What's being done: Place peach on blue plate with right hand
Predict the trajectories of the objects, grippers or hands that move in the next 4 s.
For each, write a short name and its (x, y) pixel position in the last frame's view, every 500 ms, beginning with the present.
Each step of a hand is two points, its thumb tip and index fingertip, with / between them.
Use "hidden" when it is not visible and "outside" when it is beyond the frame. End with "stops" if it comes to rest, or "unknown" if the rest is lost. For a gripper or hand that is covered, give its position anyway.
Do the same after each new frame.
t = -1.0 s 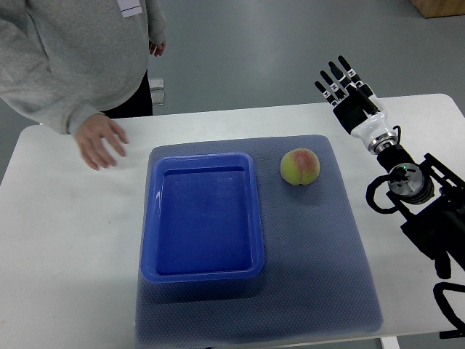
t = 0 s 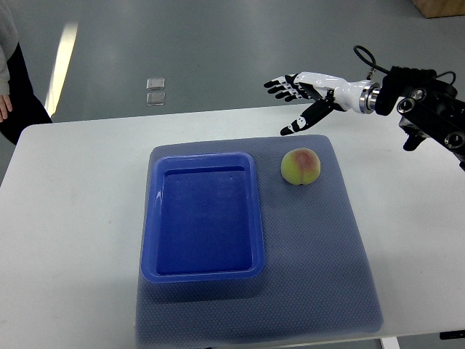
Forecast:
yellow-red peach: (300, 167) (300, 167) (300, 167) (299, 165) (278, 148) (252, 127) (230, 143) (211, 184) (200, 208)
black and white robot hand: (282, 133)/(269, 91) (304, 164)/(272, 128) (309, 184)/(279, 148) (303, 181)/(281, 153) (283, 165)/(258, 137) (260, 146)/(228, 117) (241, 161)/(205, 130) (224, 199)/(187, 165) (215, 174)/(182, 132)

